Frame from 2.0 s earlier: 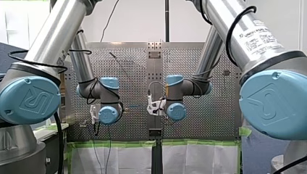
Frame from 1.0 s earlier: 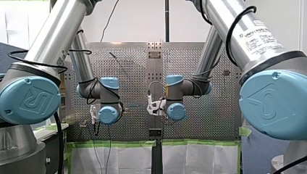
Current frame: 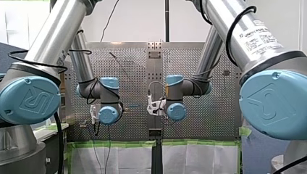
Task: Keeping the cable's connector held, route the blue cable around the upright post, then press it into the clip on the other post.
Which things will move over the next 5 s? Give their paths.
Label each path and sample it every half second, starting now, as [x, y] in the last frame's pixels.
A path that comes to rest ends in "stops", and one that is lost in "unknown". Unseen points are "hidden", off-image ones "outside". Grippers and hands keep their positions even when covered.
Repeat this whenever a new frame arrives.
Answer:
blue cable: [111, 133] [111, 133] [111, 133] [111, 133] [111, 133] [111, 133] [111, 133] [110, 133] [109, 132] [109, 129] [109, 121]
robot's left gripper: [121, 106] [121, 106] [121, 106] [121, 106] [121, 106] [121, 106] [121, 106] [119, 104] [118, 104] [119, 99] [118, 88]
robot's right gripper: [165, 103] [165, 103] [165, 103] [165, 103] [165, 103] [165, 102] [165, 102] [164, 107] [165, 119] [164, 110] [158, 88]

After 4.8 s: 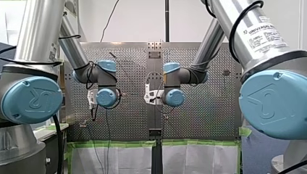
blue cable: [110, 125] [109, 115] [107, 106] [105, 99] [101, 94] [99, 93] [97, 93] [95, 97] [97, 101] [98, 104] [99, 106]
robot's left gripper: [118, 94] [116, 77] [114, 58] [112, 41] [108, 33] [105, 37] [99, 39] [100, 48] [101, 53] [105, 61] [104, 63]
robot's right gripper: [160, 97] [157, 70] [155, 59] [153, 50] [150, 43] [148, 40] [144, 39] [144, 45] [144, 56] [143, 61] [142, 70]

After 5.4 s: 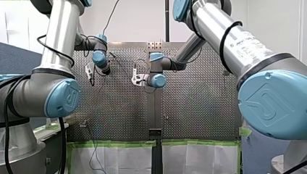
blue cable: [100, 108] [107, 106] [114, 105] [116, 106] [117, 108] [118, 107] [118, 105] [120, 103] [122, 100] stops
robot's right gripper: [142, 79] [146, 94] [149, 112] [155, 131] [161, 140] [167, 146] [172, 148] [178, 154] [181, 159] [185, 155] [188, 143]

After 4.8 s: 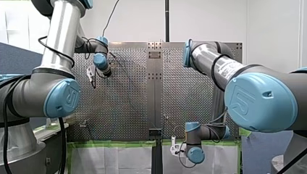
robot's left gripper: [110, 73] [110, 72] [110, 73] [109, 78] [109, 80] [108, 85] [110, 91] [111, 95] [111, 103] [112, 106] [113, 103]
robot's right gripper: [186, 147] [188, 138] [189, 129] stops

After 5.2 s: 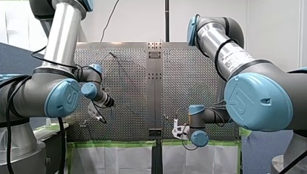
blue cable: [120, 103] [119, 102] [118, 102] [117, 100] [116, 98] stops
robot's left gripper: [113, 103] [111, 99] [103, 92] [96, 80] [94, 59] [99, 50] [105, 45] [105, 48] [101, 47] [101, 47] [105, 47]

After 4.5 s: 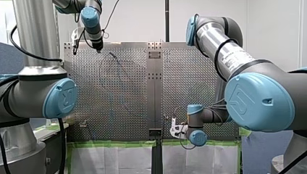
robot's left gripper: [101, 47] [105, 47] [114, 48] [124, 48] [129, 59] [128, 65] [125, 65] [123, 64] [123, 70] [123, 76] [124, 85]

